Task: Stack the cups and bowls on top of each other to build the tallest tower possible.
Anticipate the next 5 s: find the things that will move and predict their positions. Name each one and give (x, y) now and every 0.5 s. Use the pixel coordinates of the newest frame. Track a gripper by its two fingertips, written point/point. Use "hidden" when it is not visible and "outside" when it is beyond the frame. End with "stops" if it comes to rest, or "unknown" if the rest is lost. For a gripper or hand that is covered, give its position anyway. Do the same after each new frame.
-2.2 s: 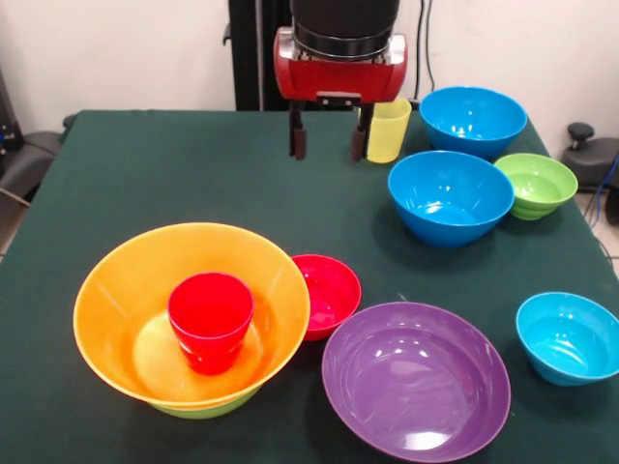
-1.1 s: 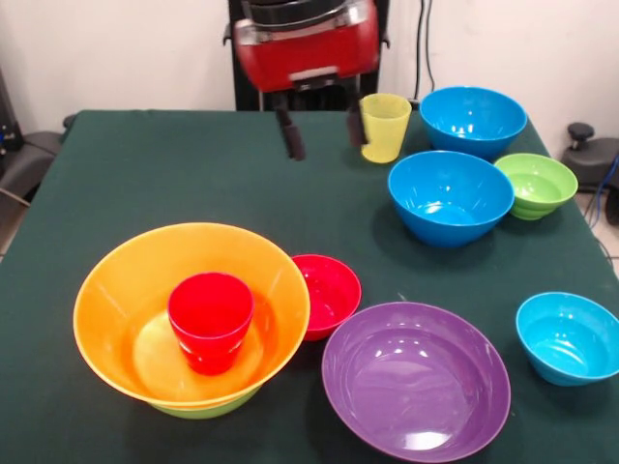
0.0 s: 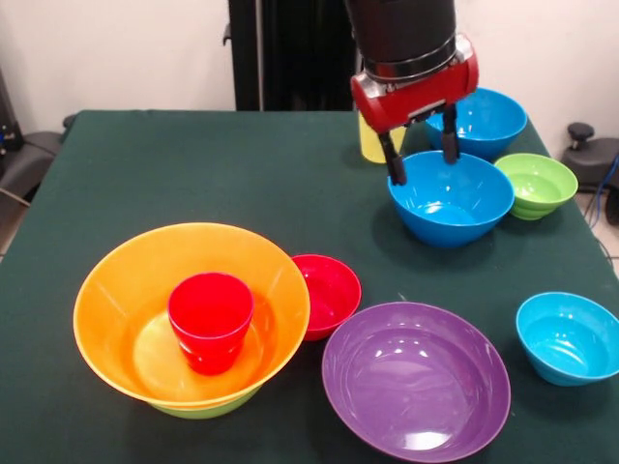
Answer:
gripper: (454, 161)/(415, 178) (428, 170)/(391, 185) (413, 165)/(376, 179) (406, 203)/(374, 219) (410, 214)/(381, 231) (406, 200)/(379, 219) (404, 188)/(376, 207) (405, 191)/(378, 210) (418, 192)/(393, 212) (418, 192)/(394, 212) (415, 205)/(392, 224)

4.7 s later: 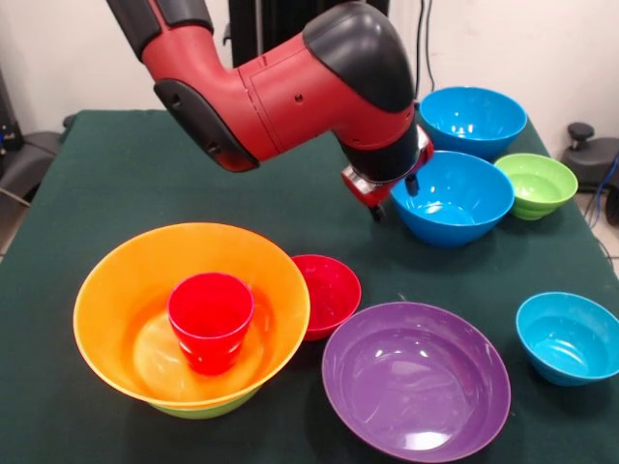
large blue bowl: (451, 197) (451, 197) (451, 197) (451, 197) (451, 197) (451, 192) (451, 186) (448, 183) (435, 175) (420, 155) (402, 142)
gripper: (417, 197)/(392, 217) (415, 209)/(392, 228) (416, 208)/(394, 228) (416, 208)/(394, 228) (416, 208)/(394, 227) (411, 211)/(410, 212) (411, 206)/(410, 207) (409, 204)/(409, 204) (390, 193)/(390, 193) (370, 174)/(370, 174) (349, 165)/(349, 165)

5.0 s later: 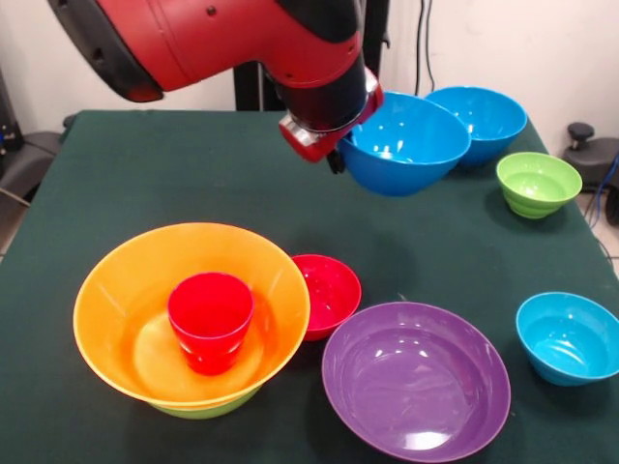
large blue bowl: (402, 142) (367, 146) (338, 153) (323, 155) (292, 187) (257, 202) (223, 189) (213, 197) (230, 216) (245, 238) (239, 248)
gripper: (349, 165)/(349, 165) (313, 173)/(313, 173) (280, 185)/(280, 185) (268, 191)/(268, 191) (241, 225)/(241, 225) (210, 247)/(210, 247) (176, 236)/(176, 236) (160, 243)/(160, 243) (173, 259)/(173, 259) (190, 283)/(190, 283) (189, 300)/(189, 300)

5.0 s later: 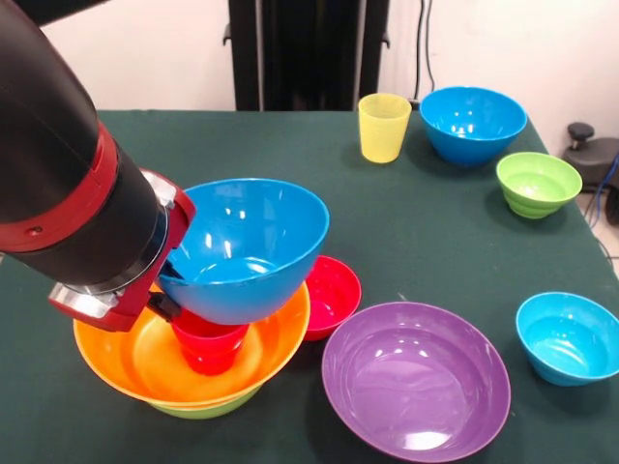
large blue bowl: (239, 248) (236, 255) (221, 262) (200, 260) (192, 263) (193, 256) (200, 235) (216, 222) (236, 224) (242, 233) (236, 249)
gripper: (188, 301)/(188, 301) (184, 308)/(184, 308) (165, 312)/(165, 312) (145, 312)/(145, 312) (134, 314)/(134, 314) (133, 311)/(133, 311) (143, 289)/(143, 289) (159, 277)/(159, 277) (182, 280)/(182, 280) (190, 290)/(190, 290) (187, 308)/(187, 308)

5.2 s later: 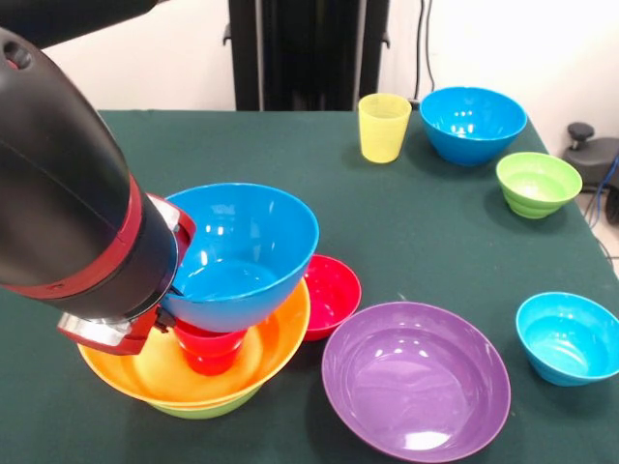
large blue bowl: (233, 255) (221, 254) (218, 254) (218, 253) (220, 249) (214, 249) (202, 251) (198, 252) (185, 250) (185, 250) (205, 247)
gripper: (181, 311)/(181, 311) (170, 309)/(170, 309) (167, 309)/(167, 309) (166, 307)/(166, 307) (179, 300)/(179, 300) (164, 310)/(164, 310) (160, 312)/(160, 312) (154, 311)/(154, 311) (134, 308)/(134, 308) (141, 308)/(141, 308) (164, 304)/(164, 304)

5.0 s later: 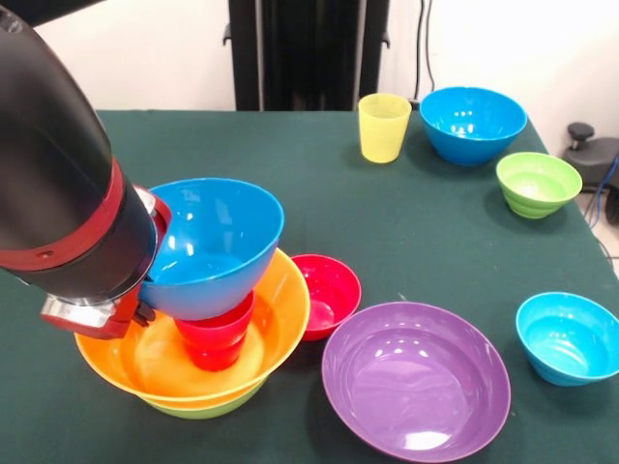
large blue bowl: (205, 247) (207, 238) (203, 231) (210, 225) (202, 237) (203, 237) (209, 236) (218, 236) (228, 239) (226, 246) (219, 251)
gripper: (159, 305)/(159, 305) (165, 298)/(165, 298) (161, 289)/(161, 289) (172, 283)/(172, 283) (164, 297)/(164, 297) (166, 296)/(166, 296) (172, 294)/(172, 294) (181, 294)/(181, 294) (197, 298)/(197, 298) (196, 309)/(196, 309) (186, 316)/(186, 316)

